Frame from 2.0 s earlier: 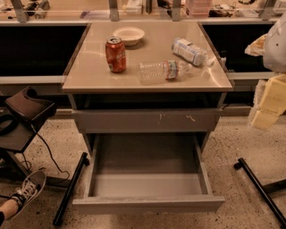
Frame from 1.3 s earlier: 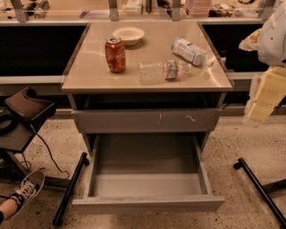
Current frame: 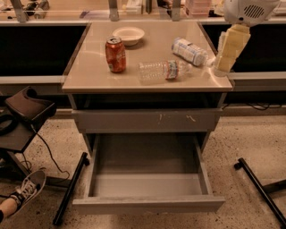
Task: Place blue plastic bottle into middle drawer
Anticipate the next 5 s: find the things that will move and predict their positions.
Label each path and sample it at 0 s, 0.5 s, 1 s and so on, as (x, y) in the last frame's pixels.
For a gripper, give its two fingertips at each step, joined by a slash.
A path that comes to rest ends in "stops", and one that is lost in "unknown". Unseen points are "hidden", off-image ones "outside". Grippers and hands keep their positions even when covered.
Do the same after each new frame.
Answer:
yellow-fingered robot gripper: (219, 74)/(215, 65) (213, 68)/(212, 58) (202, 60)/(202, 51) (195, 66)/(197, 56) (192, 66)/(195, 55) (191, 66)/(194, 55) (189, 65)/(191, 54) (188, 66)/(192, 53) (189, 71)/(194, 54) (189, 70)/(194, 55) (192, 67)/(194, 54)

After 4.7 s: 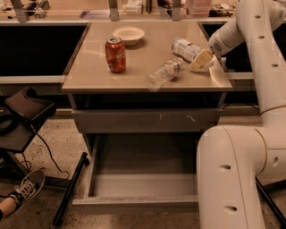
blue-labeled plastic bottle: (191, 53) (191, 52) (189, 45) (187, 34) (184, 23) (185, 8) (175, 2) (161, 1) (147, 0) (154, 0) (160, 0)
yellow-fingered robot gripper: (190, 69)/(194, 55) (193, 66)/(195, 54) (192, 58)/(194, 46) (190, 46)/(192, 35) (188, 34)/(189, 24) (189, 21)/(190, 10) (180, 16)/(182, 4) (171, 14)/(173, 2) outside outside (168, 9)/(172, 0)

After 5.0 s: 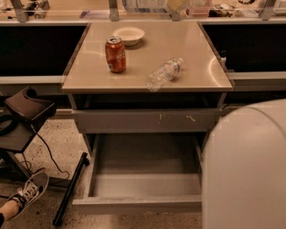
blue-labeled plastic bottle: (160, 0) hidden hidden hidden hidden (181, 64) (179, 80) (178, 110) (179, 126) (179, 140) (175, 148)
yellow-fingered robot gripper: (168, 9)/(172, 0) outside outside outside outside (186, 83)/(191, 69) (182, 100)/(187, 86) (180, 128)/(185, 116) (181, 142)/(185, 130) (180, 153)/(184, 143) (177, 161)/(181, 151)

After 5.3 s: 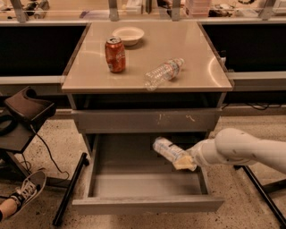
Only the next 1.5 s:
blue-labeled plastic bottle: (173, 153) (165, 170) (167, 176) (169, 175)
yellow-fingered robot gripper: (174, 167)/(178, 157) (166, 182)/(170, 173) (168, 189)/(172, 179) (170, 187)/(174, 177)

